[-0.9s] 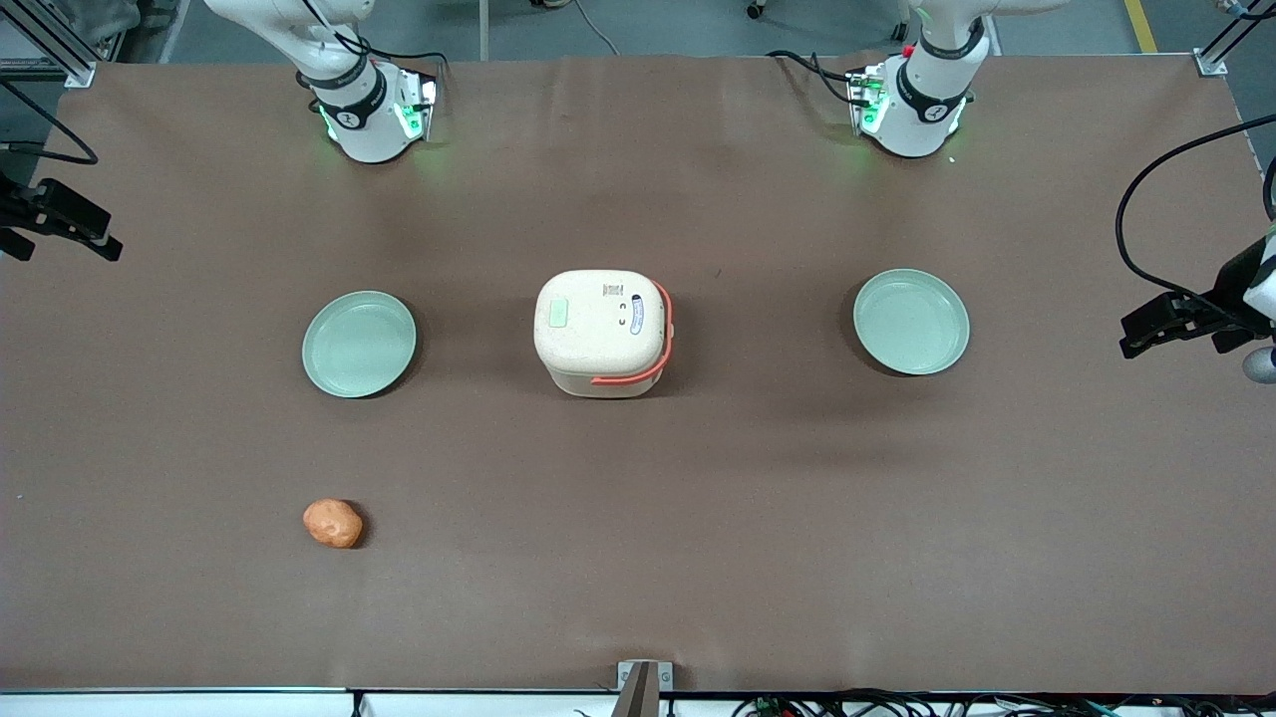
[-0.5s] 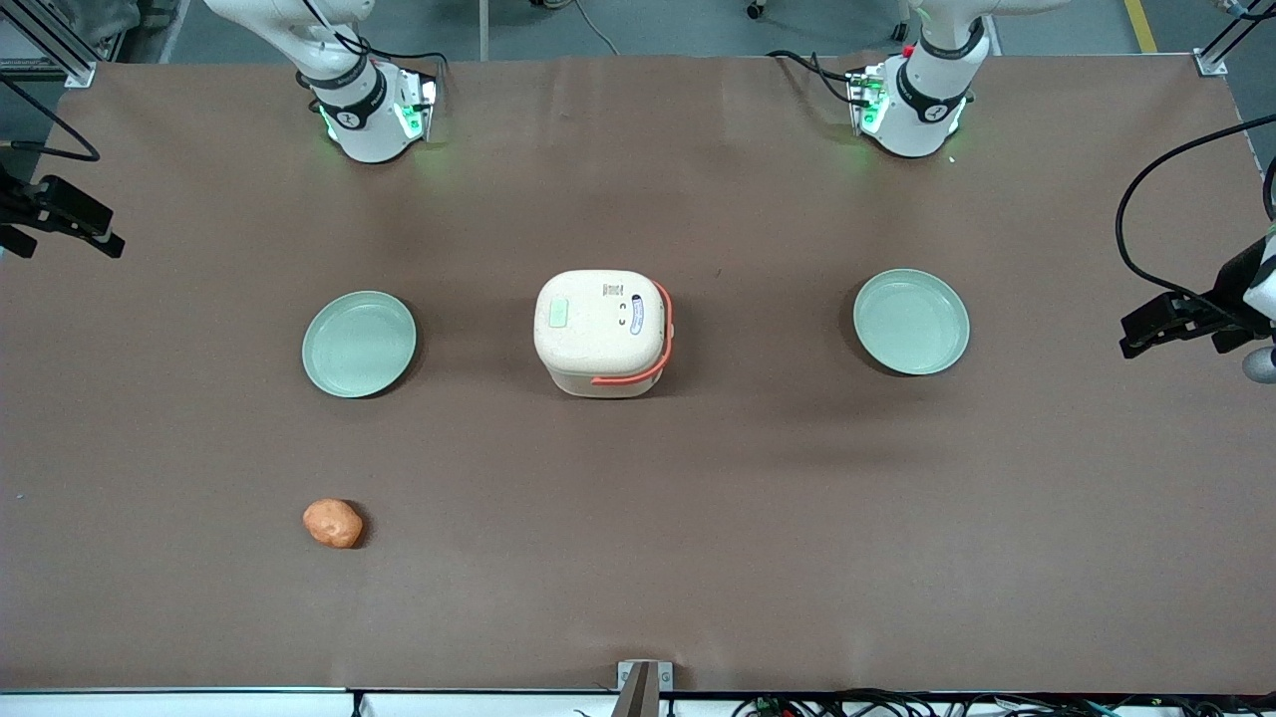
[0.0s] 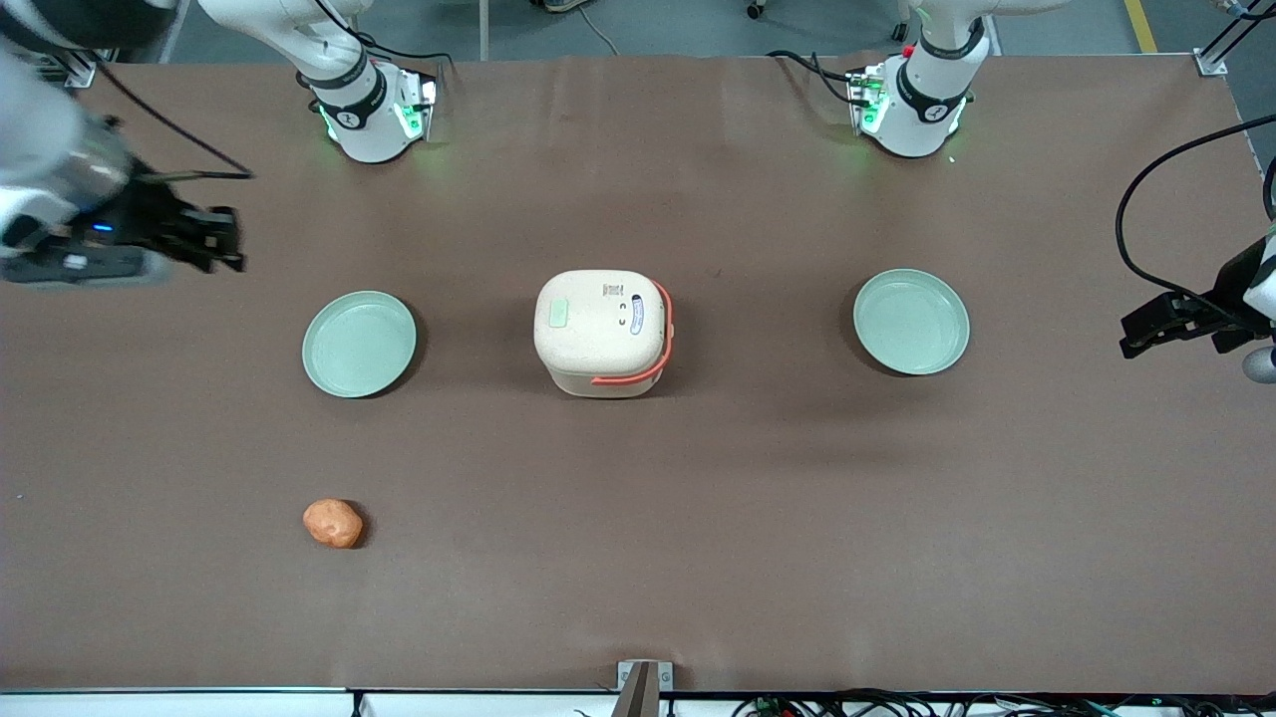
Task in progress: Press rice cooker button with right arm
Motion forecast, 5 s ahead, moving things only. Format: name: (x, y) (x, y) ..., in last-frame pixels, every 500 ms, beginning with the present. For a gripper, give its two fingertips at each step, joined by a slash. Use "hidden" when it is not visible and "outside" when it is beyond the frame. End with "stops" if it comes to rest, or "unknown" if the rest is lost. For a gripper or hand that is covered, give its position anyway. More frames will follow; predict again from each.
white rice cooker lid: (600, 321) (600, 321) (600, 321) (600, 321) (600, 321) (600, 321) (624, 297) (650, 293) stops
gripper: (209, 266)/(240, 264) (432, 279)/(435, 279) (538, 292)/(540, 292) (550, 308)/(552, 308) (555, 313)/(557, 313) (554, 313)/(556, 313) (481, 286)/(492, 287) (289, 300)/(337, 314) (92, 274)/(165, 286) (31, 249)/(112, 253) (34, 260)/(115, 262)

